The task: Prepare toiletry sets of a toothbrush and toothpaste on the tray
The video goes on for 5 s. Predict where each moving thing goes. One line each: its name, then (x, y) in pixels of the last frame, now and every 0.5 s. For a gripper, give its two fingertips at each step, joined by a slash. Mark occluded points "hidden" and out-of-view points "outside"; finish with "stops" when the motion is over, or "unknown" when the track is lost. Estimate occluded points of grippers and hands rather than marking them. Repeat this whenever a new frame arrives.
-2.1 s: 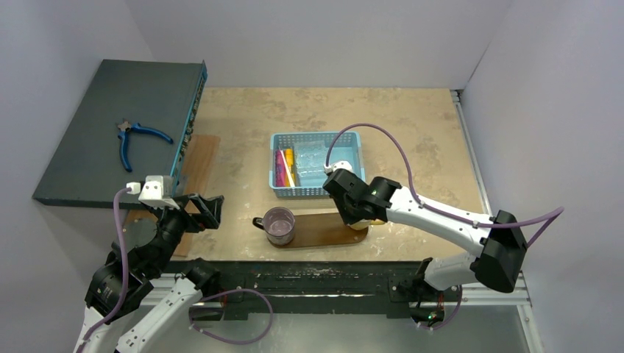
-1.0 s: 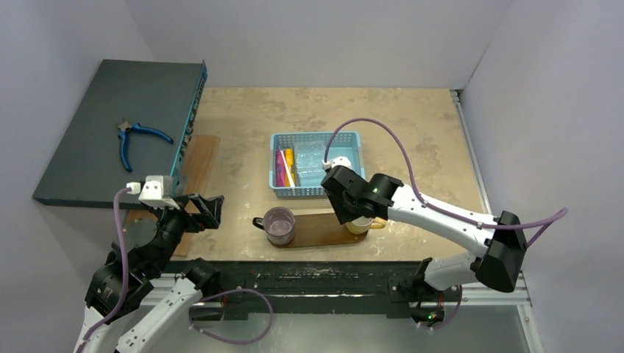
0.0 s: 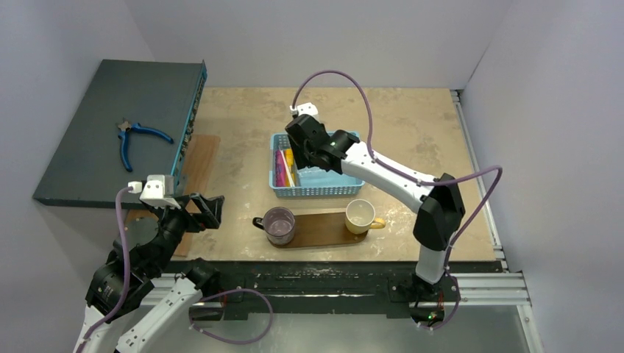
clear plastic holder: (311, 161) (311, 161) (311, 161) (311, 160) (313, 154) (315, 156) (318, 172) (316, 197) (319, 215) (320, 219) (321, 222)
robot's right gripper: (303, 158)/(319, 153) (306, 157)/(318, 155) (307, 158)/(316, 157) (310, 158)/(312, 157) (314, 148)/(316, 148) (316, 148)/(318, 147) (319, 169)/(321, 168) (320, 194)/(322, 194) (320, 211)/(323, 211) (319, 217)/(322, 217) (322, 222)/(324, 222)

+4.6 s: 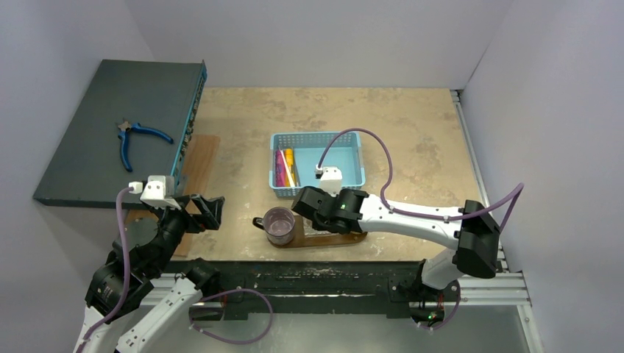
robot's right gripper: (320, 219)/(323, 219) (321, 223)/(323, 223) (320, 225)/(323, 225) (320, 225)/(327, 224) (311, 208)/(322, 207) (303, 173)/(313, 171) (295, 160)/(305, 158) (291, 156)/(302, 155) (288, 155)/(297, 155) stops

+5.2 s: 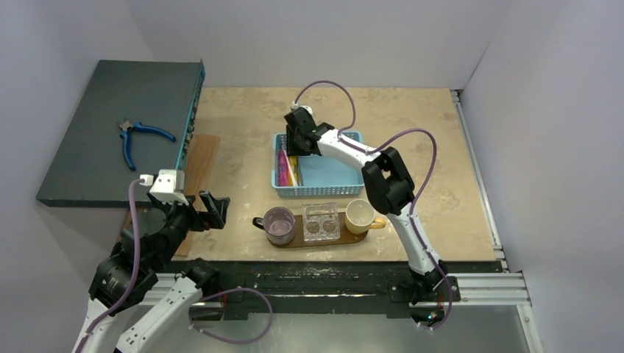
yellow toothpaste tube: (293, 167) (295, 167) (295, 167) (295, 167) (295, 167) (295, 167) (295, 167) (300, 166) (309, 161) (312, 158) (312, 169)
white toothbrush: (291, 169) (293, 169) (294, 171) (294, 171) (294, 171) (294, 171) (294, 171) (293, 174) (298, 179) (306, 180) (306, 180)
robot's left gripper: (195, 195)/(228, 197) (195, 195)/(228, 197) (195, 195)/(228, 197) (195, 195)/(228, 198) (196, 195)/(229, 198) (196, 195)/(229, 198) (197, 195)/(229, 198) (197, 195)/(229, 198) (198, 195)/(230, 199) (203, 196)/(235, 200) (218, 197)/(247, 205)
robot's right gripper: (290, 153)/(297, 153) (295, 153)/(296, 153) (305, 144)/(305, 144) (299, 151)/(307, 151) (295, 159)/(304, 159) (291, 160)/(301, 159) (294, 162)/(297, 162) (299, 161)/(299, 161) (308, 144)/(308, 144) (312, 139)/(312, 139) (305, 160)/(305, 160)

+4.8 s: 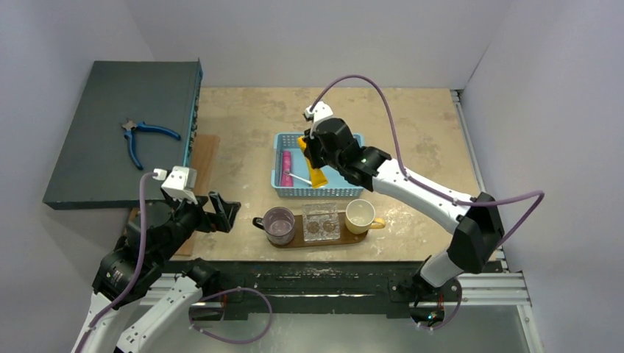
yellow toothpaste tube: (312, 163) (312, 182) (313, 202) (305, 218) hidden hidden hidden (278, 223) (272, 212) (266, 209) (267, 211)
robot's left gripper: (209, 196)/(240, 202) (232, 201)/(258, 212) (240, 210)/(263, 223) (244, 216)/(261, 233) (256, 219)/(271, 235) (263, 229)/(274, 241) (270, 236)/(272, 240) (264, 234)/(267, 238) (253, 226)/(257, 231) (247, 226)/(251, 231) (250, 228)/(253, 234)
robot's right gripper: (307, 152)/(307, 151) (305, 175)/(306, 175) (301, 199)/(301, 199) (298, 215)/(298, 215) (283, 228)/(283, 228) (272, 232)/(272, 231) (272, 232)/(272, 229) (281, 229)/(280, 206) (291, 183)/(301, 159) (289, 190)/(293, 168) (287, 206)/(282, 187)

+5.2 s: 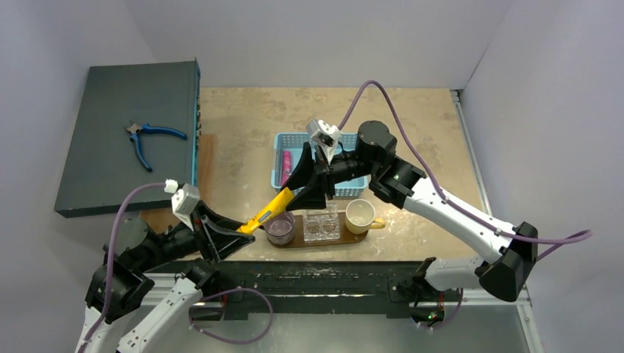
yellow toothpaste tube: (267, 212) (267, 213) (267, 215) (268, 216) (290, 198) (314, 193) (322, 197) (322, 201) (320, 205) (317, 208) (314, 210)
robot's left gripper: (251, 228)/(254, 235) (252, 229)/(255, 236) (252, 230)/(255, 237) (250, 220)/(259, 235) (238, 206)/(255, 230) (239, 199)/(257, 225) (246, 200)/(264, 225) stops
robot's right gripper: (286, 207)/(281, 191) (281, 211)/(278, 202) (280, 209)/(280, 209) (284, 209)/(284, 209) (301, 193)/(302, 193) (323, 187)/(323, 187) (329, 192)/(329, 192) (325, 197)/(325, 197) (323, 200)/(323, 200) (320, 202)/(320, 202) (316, 205)/(316, 205)

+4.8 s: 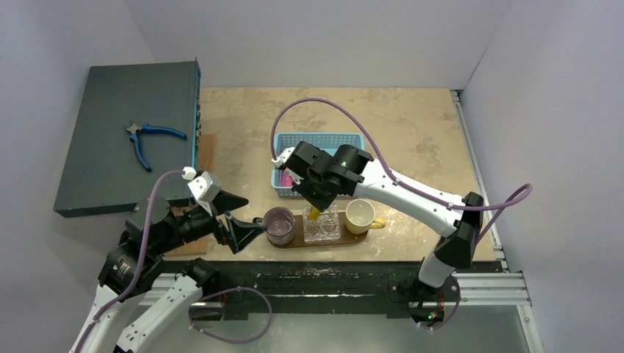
robot's right gripper: (318, 204)/(319, 204) (314, 206)/(314, 206) (312, 209)/(312, 209) (311, 210)/(313, 207) (306, 204)/(313, 195) (293, 157)/(305, 148) (292, 147)/(306, 142) (287, 155)/(300, 152) (284, 160)/(296, 158) (281, 164)/(291, 163) (286, 164)/(286, 164)

